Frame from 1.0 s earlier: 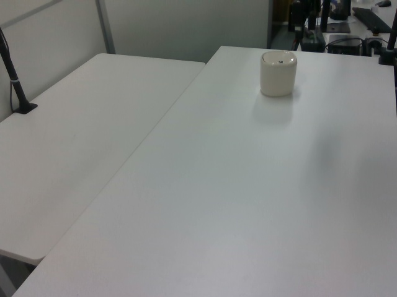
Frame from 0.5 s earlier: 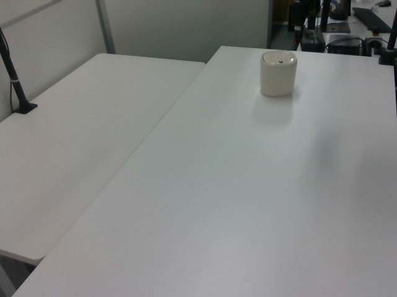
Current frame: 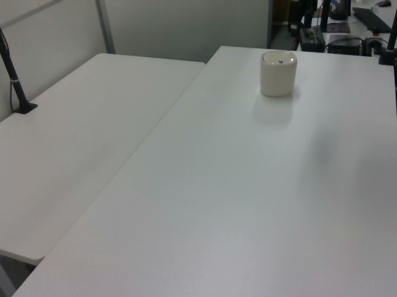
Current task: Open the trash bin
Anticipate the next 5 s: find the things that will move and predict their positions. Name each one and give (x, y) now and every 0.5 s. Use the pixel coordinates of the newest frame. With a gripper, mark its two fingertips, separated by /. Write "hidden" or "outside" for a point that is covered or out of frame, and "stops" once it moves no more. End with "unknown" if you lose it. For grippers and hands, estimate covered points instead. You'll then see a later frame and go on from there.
small cream lidded trash bin: (278, 74) (278, 74) (278, 74) (278, 74) (278, 74) (278, 74) (278, 74) (278, 74) (278, 73) (278, 68) (278, 64)
gripper: (307, 28)/(295, 37) (305, 32)/(294, 41) (305, 30)/(294, 39) (297, 31)/(286, 41) (282, 39)/(279, 42) (277, 39)/(277, 39) (282, 46)/(282, 46) (280, 58)/(280, 58) (280, 60)/(279, 60) (278, 35)/(277, 36) (286, 38)/(278, 44)

